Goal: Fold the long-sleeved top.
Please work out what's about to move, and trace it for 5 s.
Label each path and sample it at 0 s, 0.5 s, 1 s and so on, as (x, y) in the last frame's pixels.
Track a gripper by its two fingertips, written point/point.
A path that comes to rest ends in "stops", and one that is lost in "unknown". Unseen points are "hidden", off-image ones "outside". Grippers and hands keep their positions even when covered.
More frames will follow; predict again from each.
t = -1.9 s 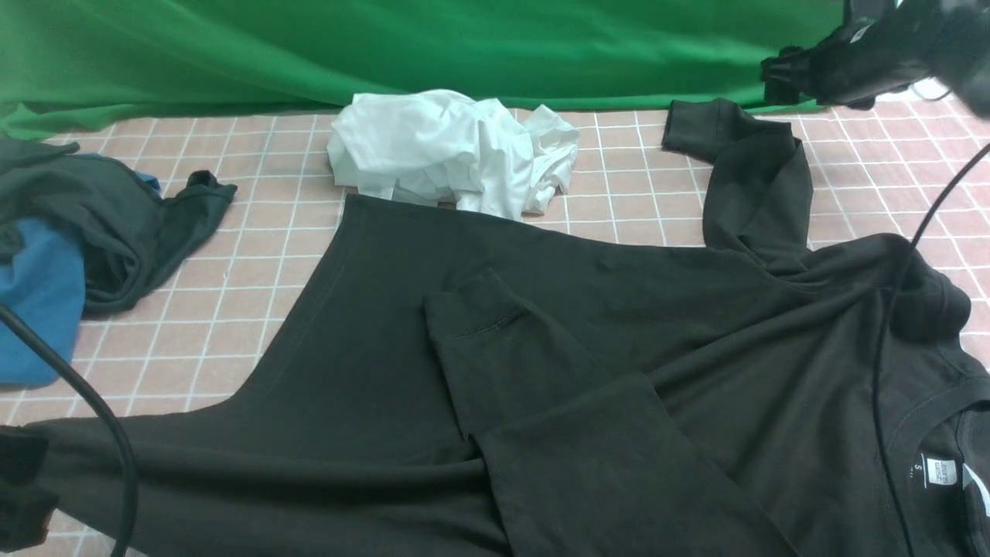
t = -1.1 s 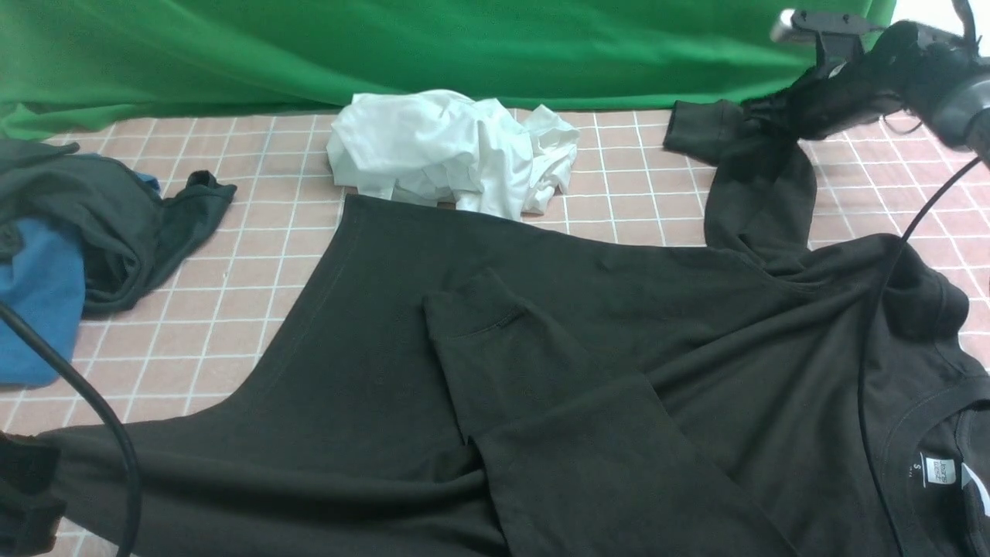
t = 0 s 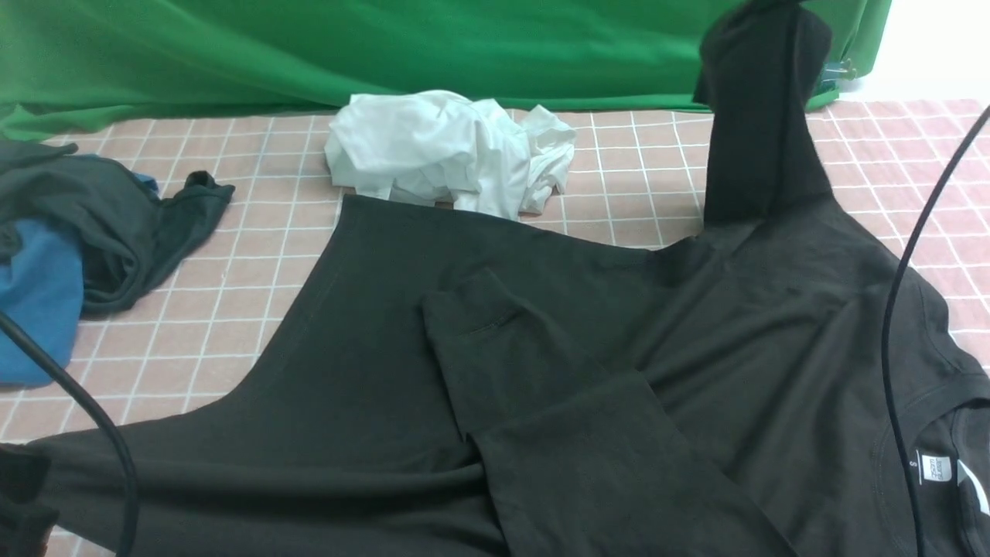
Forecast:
black long-sleeved top: (603, 379) (592, 397) (588, 404) (588, 404) (588, 404) (588, 404) (588, 404) (590, 401) (595, 397) (599, 387) (595, 395)
left gripper: (49, 460)/(57, 512) (47, 457)/(56, 510) (46, 456)/(56, 509) (47, 454)/(57, 506) (50, 446)/(59, 500) (51, 442)/(60, 497) (51, 442)/(60, 497) (51, 442)/(60, 497) (51, 442)/(60, 497) (61, 435)/(68, 489) (63, 435)/(70, 489)
right gripper: outside (650, 362)/(678, 395) (665, 266)/(685, 298) (681, 220)/(695, 252) (688, 249)/(703, 276) (695, 243)/(707, 273) (687, 246)/(700, 274) (701, 220)/(717, 244) (736, 162)/(752, 184) (757, 86)/(773, 110) (745, 155)/(762, 181)

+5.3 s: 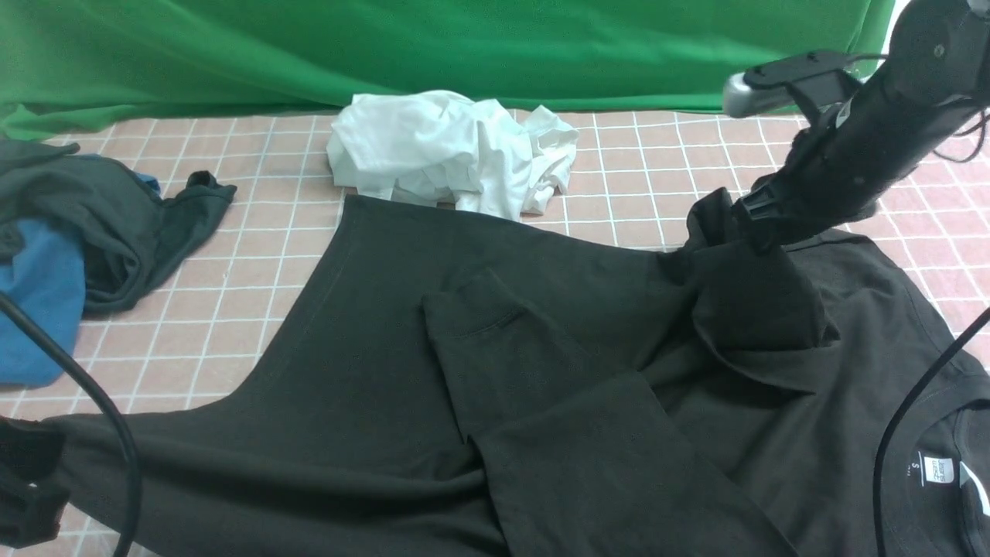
right gripper: (733, 218)/(752, 246) (701, 248)/(724, 276) (668, 279)/(697, 306) (672, 288)/(702, 314) (691, 277)/(719, 302) (706, 222)/(731, 245) (684, 187)/(708, 212) (624, 212)/(653, 243) (578, 246)/(610, 280) (534, 350)/(567, 377) (502, 516)/(535, 526)

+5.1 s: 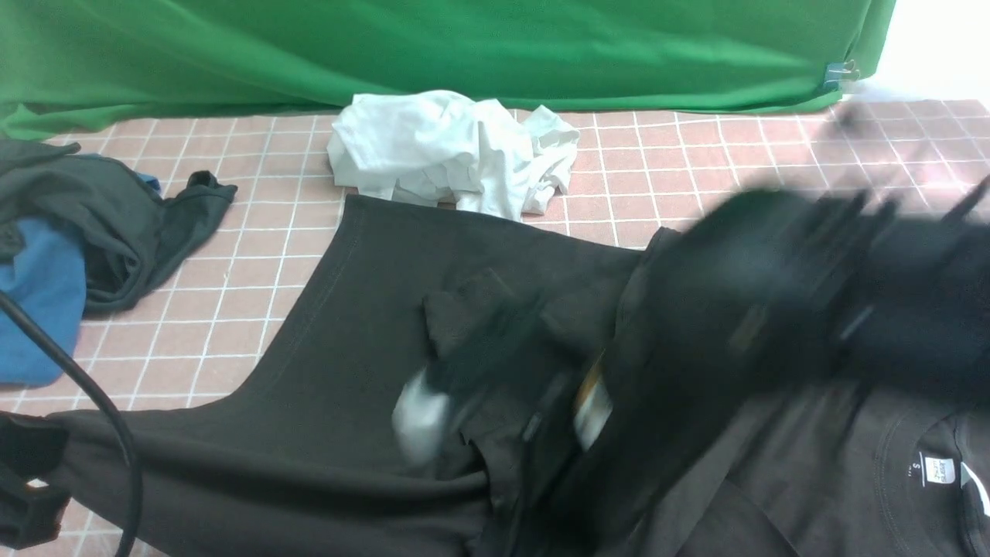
right gripper: (495, 549)/(529, 555) outside outside outside (365, 408)/(405, 438) (494, 333)/(528, 368) (622, 258)/(652, 299) (715, 216)/(740, 259) (753, 223)/(778, 263) (788, 218)/(811, 254) (805, 182)/(826, 214)

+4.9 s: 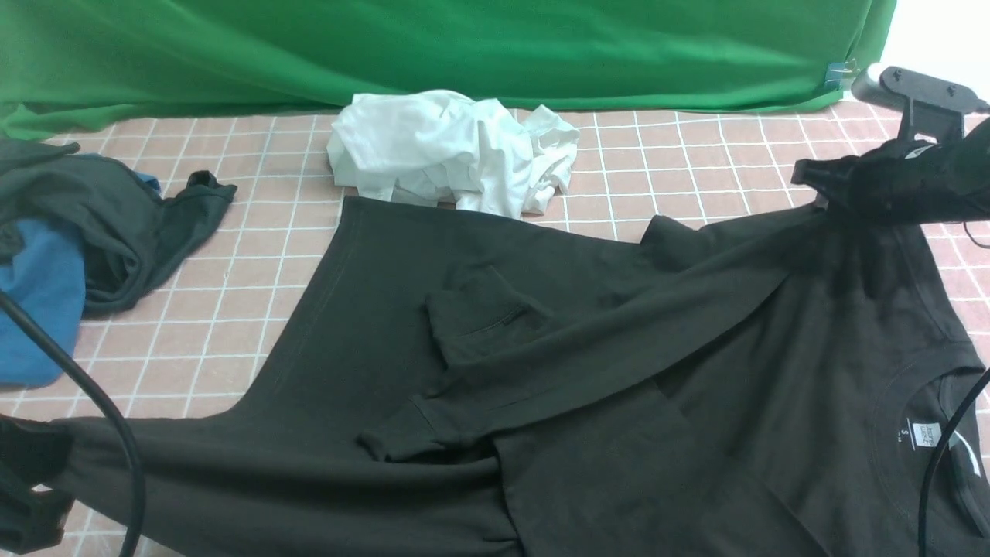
black long-sleeved top: (600, 398) (597, 399) (597, 399) (597, 399) (597, 399) (597, 399) (600, 404) (579, 420) (590, 407) (612, 377) (635, 362)
left gripper: (71, 438)/(73, 494) (64, 448)/(65, 504) (63, 441)/(68, 497) (65, 438)/(69, 494) (69, 442)/(72, 498) (71, 454)/(68, 508) (54, 475)/(48, 534) outside (165, 338)/(154, 361) (268, 220)/(252, 246) (313, 164)/(288, 190)
right gripper: (800, 179)/(823, 210) (820, 188)/(833, 225) (772, 302)/(801, 330) outside outside outside outside outside outside (921, 373)/(942, 397) (907, 302)/(930, 332)

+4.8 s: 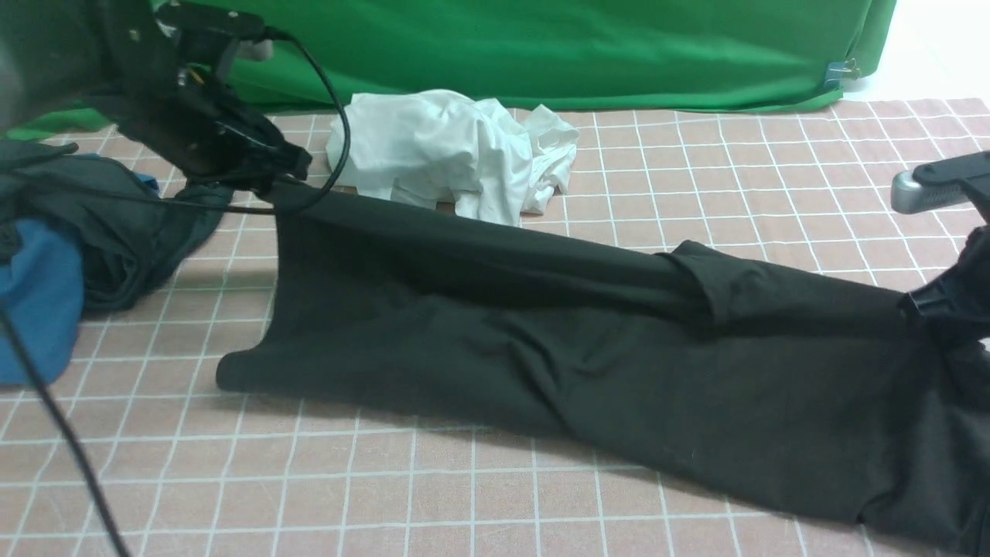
black long-sleeved top: (634, 359) (637, 367) (637, 367) (638, 366) (639, 365) (638, 364) (634, 358) (631, 354) (631, 354) (638, 356) (673, 368)
left gripper: (308, 164)/(288, 192) (325, 164)/(288, 187) (322, 111)/(302, 141) (417, 169)/(402, 190) (465, 261)/(445, 276) (456, 296)/(440, 309) (433, 177)/(419, 192) (459, 129)/(444, 145) (515, 195)/(497, 210) (510, 210)/(491, 227) (479, 193)/(458, 212)
right gripper: (906, 308)/(930, 333) (908, 289)/(931, 330) (679, 303)/(699, 323) (663, 287)/(684, 305) (715, 188)/(726, 202) (782, 217)/(793, 239) (872, 252)/(890, 283) (948, 333)/(957, 371) (974, 397)/(975, 438) outside outside

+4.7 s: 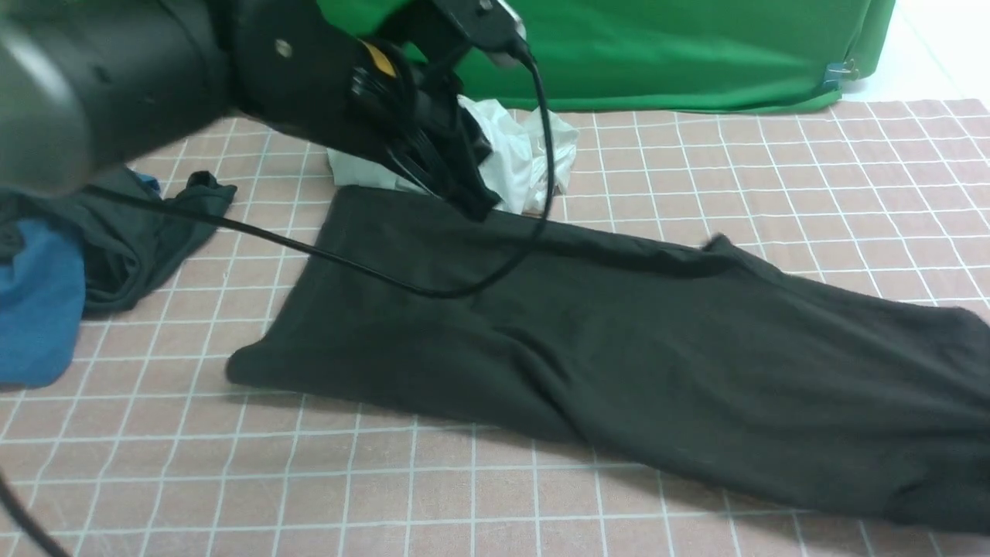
black long-sleeved top: (642, 357) (694, 375) (708, 376) (704, 372) (704, 373) (704, 372) (704, 371) (712, 328) (632, 329) (596, 347) (579, 360)
left gripper: (500, 201)/(480, 220) (465, 188)/(444, 208) (508, 261)/(485, 281) (587, 390)/(568, 413) (635, 420)/(614, 448) (650, 401)/(624, 432) (654, 395)/(622, 429) (354, 204)/(346, 283) (345, 200)/(335, 282) (330, 190)/(321, 278) (328, 189)/(320, 277)
right gripper: outside outside outside outside outside outside outside outside (718, 51)/(721, 85) (522, 115)/(524, 150) (444, 142)/(441, 189)

